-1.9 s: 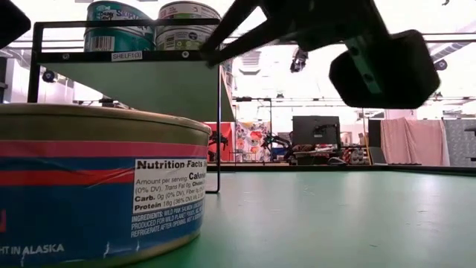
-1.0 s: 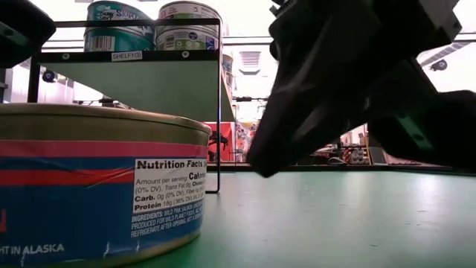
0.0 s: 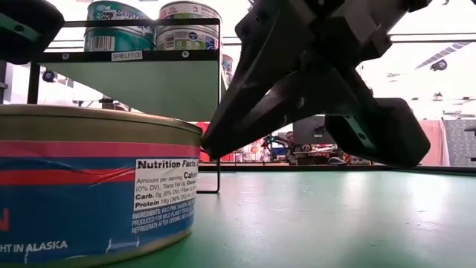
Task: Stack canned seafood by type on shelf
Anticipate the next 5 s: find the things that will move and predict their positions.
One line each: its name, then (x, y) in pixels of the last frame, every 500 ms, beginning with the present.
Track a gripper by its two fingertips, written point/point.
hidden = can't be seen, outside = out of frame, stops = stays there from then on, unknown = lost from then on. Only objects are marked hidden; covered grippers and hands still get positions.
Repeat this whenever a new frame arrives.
robot's left gripper: outside outside outside outside outside outside outside (22, 13)/(22, 13) outside (9, 21)/(9, 21) (6, 65)/(6, 65)
robot's right gripper: (208, 135)/(208, 135) (199, 100)/(200, 100) (200, 100)/(200, 100) (203, 92)/(203, 92) (197, 101)/(197, 102) (215, 122)/(216, 122) (209, 90)/(210, 90) (222, 109)/(223, 110) (226, 113)/(226, 114) (214, 103)/(214, 104) (216, 89)/(216, 90)

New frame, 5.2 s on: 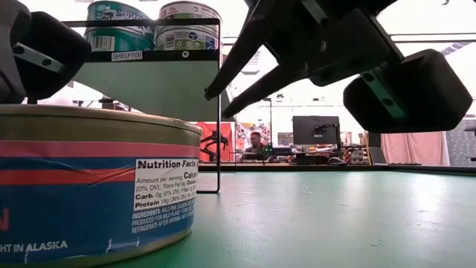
blue and pink salmon can: (86, 184) (88, 184) (74, 159) (68, 130) (72, 136) (71, 136) (67, 137) (71, 139) (78, 138) (83, 142) (135, 52)
robot's left gripper: (9, 67)/(9, 67) (15, 91)/(15, 91) outside outside outside outside outside outside (6, 110)/(6, 110) (3, 110)/(3, 110) outside
robot's right gripper: (215, 87)/(222, 94) (208, 80)/(239, 113) (193, 62)/(250, 123) (143, 17)/(211, 105) (124, 40)/(203, 139) (96, 43)/(168, 142) (109, 68)/(157, 133) (97, 56)/(162, 143) (80, 62)/(139, 144) (71, 80)/(118, 146) (103, 32)/(145, 98)

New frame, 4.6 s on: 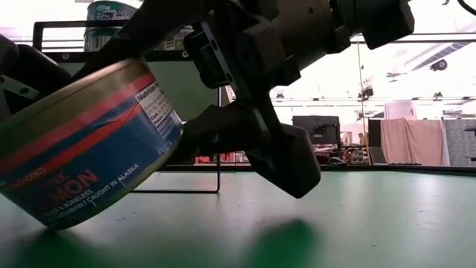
blue and pink salmon can: (84, 144) (147, 29) hidden hidden (212, 2) (222, 26) (222, 37) (222, 40) (222, 42) stops
robot's left gripper: (3, 109)/(3, 109) outside outside outside outside outside outside outside outside outside outside
robot's right gripper: (74, 82)/(117, 142) outside/(172, 68) outside outside outside (231, 23)/(233, 37) (226, 32)/(228, 46) (226, 33)/(228, 46) (226, 36)/(228, 50) stops

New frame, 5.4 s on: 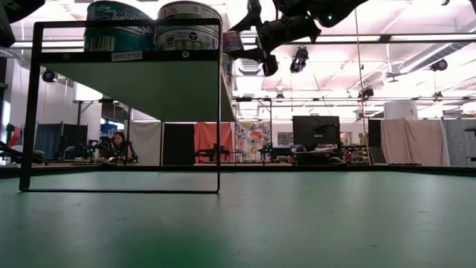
robot's left gripper: (8, 30)/(8, 30) (13, 32)/(13, 32) (14, 33)/(14, 33) (19, 35)/(19, 35) (21, 35)/(21, 35) (23, 36)/(23, 36) (23, 36)/(23, 36) (23, 38)/(23, 38) stops
robot's right gripper: (226, 35)/(231, 54) (225, 32)/(231, 52) (224, 33)/(229, 52) (223, 34)/(229, 53) (222, 34)/(228, 53) (221, 34)/(226, 52) (220, 36)/(227, 55) (219, 36)/(227, 55) stops

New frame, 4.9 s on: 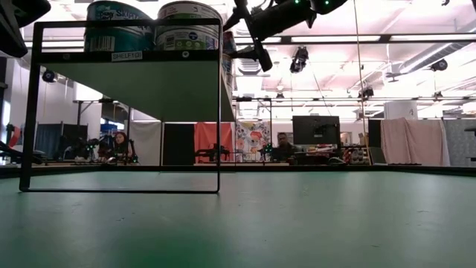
robot's right gripper: (216, 37)/(225, 56) (216, 37)/(226, 57) (216, 31)/(224, 52) (219, 34)/(228, 54) (218, 33)/(228, 54) (218, 33)/(227, 52) (218, 32)/(227, 53) (218, 31)/(228, 53) (217, 30)/(228, 55) (217, 27)/(229, 55) (216, 25)/(228, 53)

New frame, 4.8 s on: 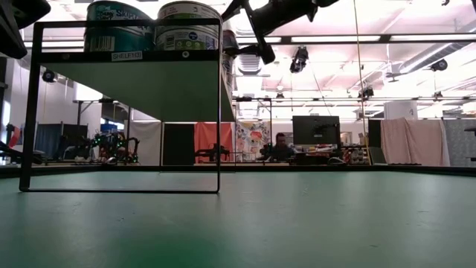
robot's left gripper: (23, 43)/(23, 43) (23, 43)/(23, 43) (25, 43)/(25, 43) (25, 41)/(25, 41) (25, 41)/(25, 41) (27, 40)/(27, 40) (28, 41)/(28, 41) (29, 41)/(29, 41) (29, 40)/(29, 40) (29, 41)/(29, 41) (33, 39)/(33, 39)

